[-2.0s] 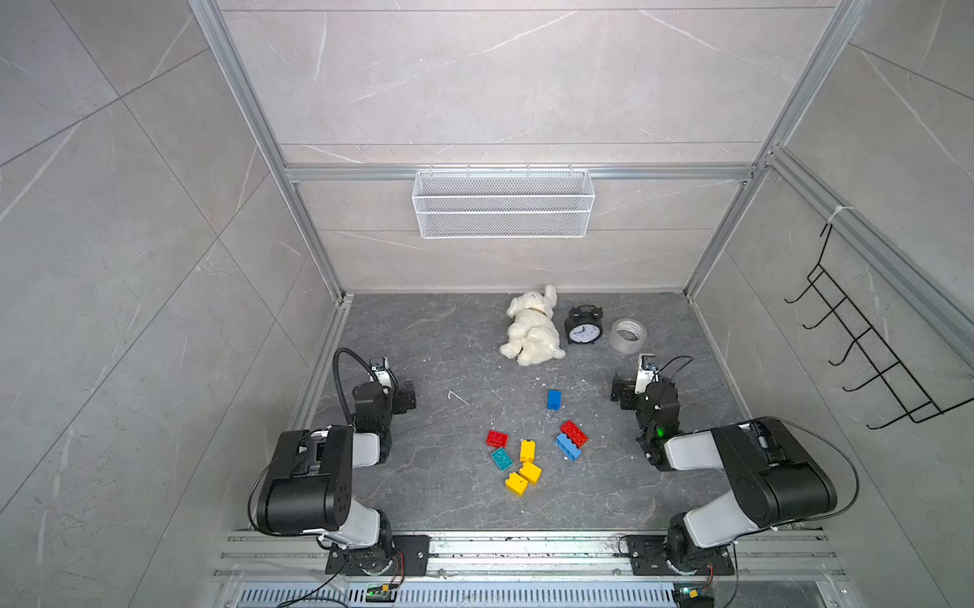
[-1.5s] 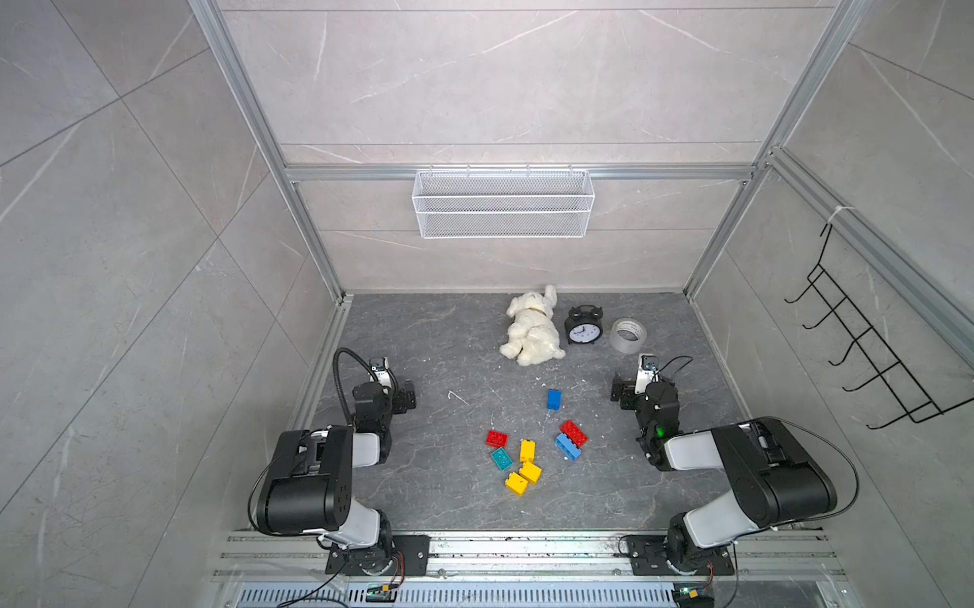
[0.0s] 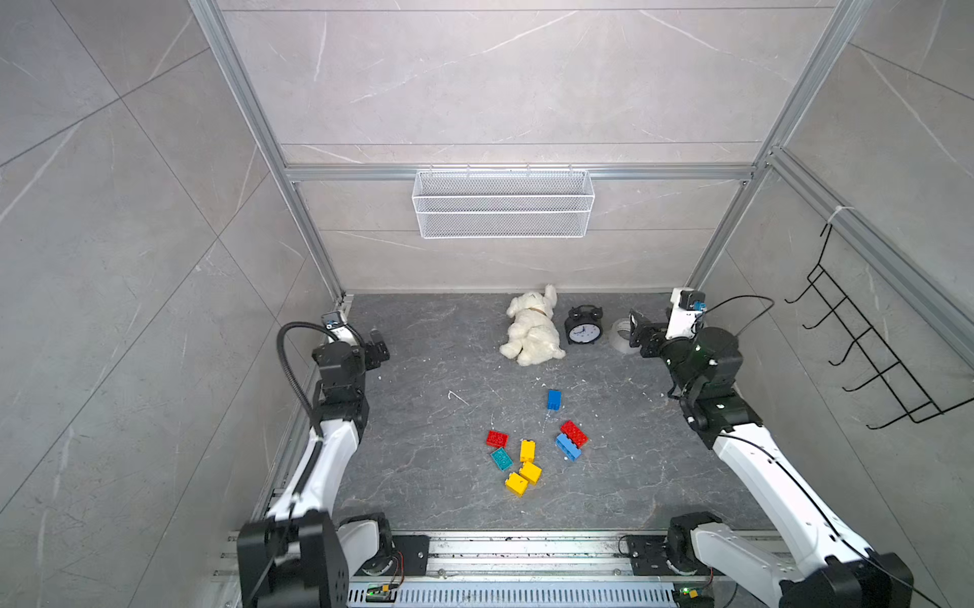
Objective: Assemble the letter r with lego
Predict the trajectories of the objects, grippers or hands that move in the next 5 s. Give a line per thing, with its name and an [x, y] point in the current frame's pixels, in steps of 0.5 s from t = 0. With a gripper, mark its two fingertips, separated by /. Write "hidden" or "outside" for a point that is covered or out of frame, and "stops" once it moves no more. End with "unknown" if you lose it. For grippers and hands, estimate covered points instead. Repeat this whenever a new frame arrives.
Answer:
small dark blue lego brick: [554, 400] [554, 400] [554, 400] hidden hidden hidden hidden [528, 386] [531, 388] stops
robot's left gripper: [335, 340]/[376, 329] [364, 340]/[395, 333] [442, 370]/[471, 372] [445, 375]/[473, 375] [445, 376]/[473, 376] [446, 372]/[474, 372] [448, 373]/[476, 372] [453, 344]/[481, 343] [503, 361]/[520, 361] [518, 378]/[530, 376] [521, 378]/[533, 376]
robot's right gripper: [631, 311]/[665, 309] [565, 387]/[589, 378] [556, 414]/[582, 413] [540, 401]/[561, 402] [545, 399]/[565, 399] [542, 400]/[563, 400] [545, 399]/[559, 400] [542, 391]/[553, 388] [524, 400]/[530, 390] [531, 390]/[539, 379] [531, 390]/[539, 380]

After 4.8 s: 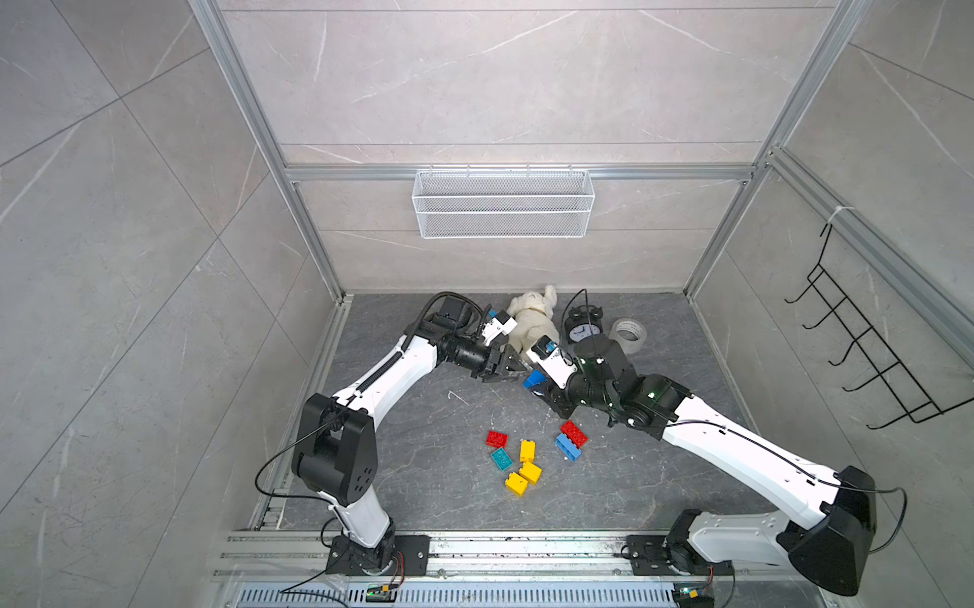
small dark blue lego brick: [536, 382] [537, 388] [533, 388] [530, 388] [528, 381] [525, 362] [525, 353] [525, 347] [525, 349] [531, 359] [534, 395]
robot's left gripper: [521, 378]/[533, 376] [524, 379]/[534, 376] [528, 382]/[536, 380] [531, 388]/[535, 386] [531, 387]/[535, 385] [518, 348]/[522, 350] [521, 341]/[524, 344] [523, 341]/[526, 343] [527, 342]/[530, 345] [504, 343]/[523, 348] [428, 344]/[464, 343]
robot's right gripper: [530, 388]/[538, 378] [534, 397]/[541, 386] [528, 396]/[536, 386] [526, 394]/[534, 383] [526, 392]/[545, 370] [534, 373]/[542, 363] [530, 351]/[530, 345] [530, 349]/[531, 346] [528, 350]/[529, 348] [535, 361]/[539, 358] [537, 396]/[546, 391]

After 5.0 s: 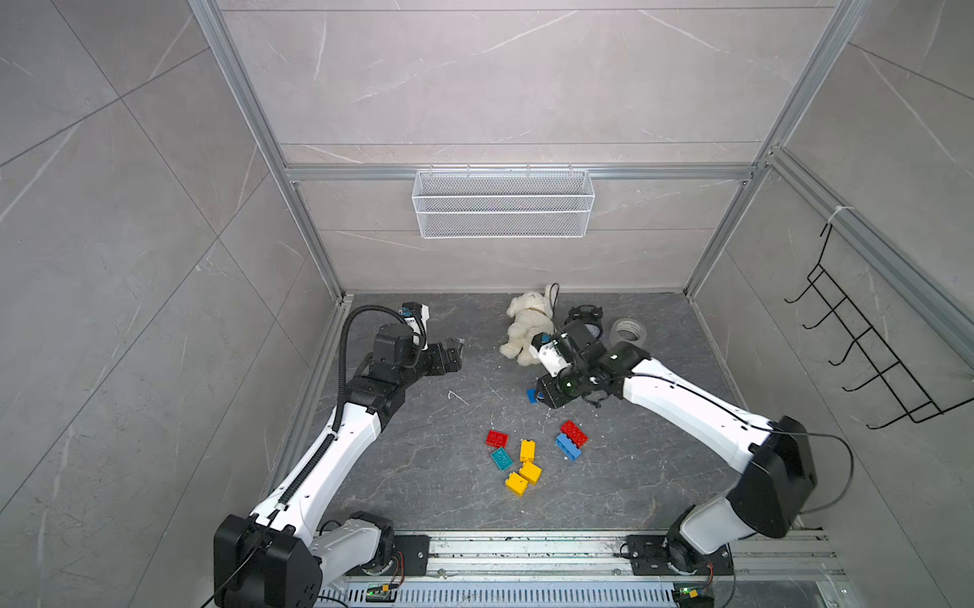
yellow lego brick: [528, 451] [528, 451] [528, 451] [528, 451] hidden hidden hidden [530, 401] stops
robot's left gripper: [428, 344]/[464, 343] [426, 348]/[461, 344] [428, 351]/[462, 346] [428, 356]/[458, 352] [426, 366]/[453, 360] [425, 376]/[452, 368] [436, 364]/[462, 354] [496, 389]/[511, 380] [519, 397]/[530, 393] stops
robot's right gripper: [537, 396]/[546, 391] [532, 398]/[541, 391] [529, 408]/[542, 397] [530, 416]/[547, 405] [519, 454]/[539, 447] [521, 456]/[536, 450] [526, 434]/[537, 429] [530, 410]/[540, 400] [525, 410]/[534, 399] [524, 407]/[533, 397] [521, 407]/[539, 388]

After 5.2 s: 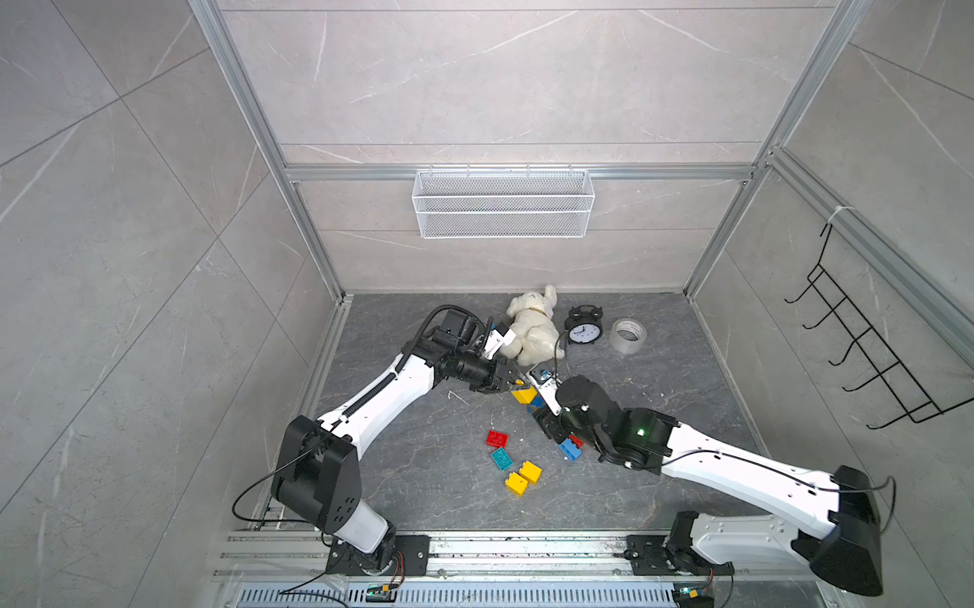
robot's right gripper: [532, 407]/[552, 388] [581, 382]/[607, 374] [588, 378]/[613, 373] [592, 377]/[617, 373] [592, 380]/[618, 375] [593, 380]/[618, 376] [593, 382]/[618, 378] stops

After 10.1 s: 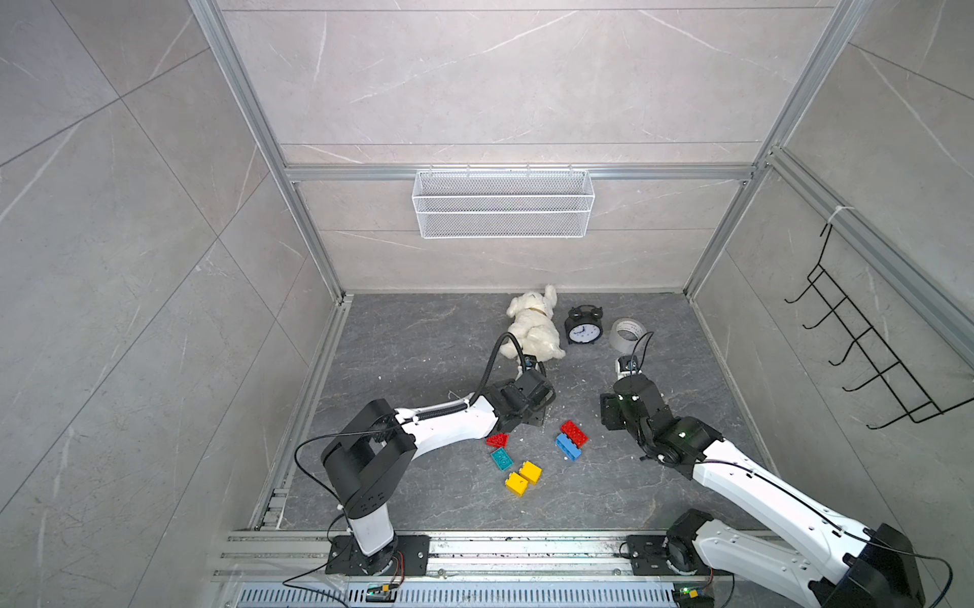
robot's left gripper: [526, 401]/[538, 404] [520, 402]/[544, 408] [518, 391]/[548, 396] [438, 372]/[467, 362] [432, 381]/[458, 368] [434, 385]/[458, 373] [437, 386]/[459, 375] stops
robot's right gripper: [603, 397]/[629, 394] [603, 397]/[629, 394] [595, 398]/[620, 394] [535, 401]/[557, 395] [515, 400]/[538, 398] [516, 399]/[539, 397] [518, 397]/[538, 395] [517, 403]/[534, 400] [526, 403]/[538, 401] stops

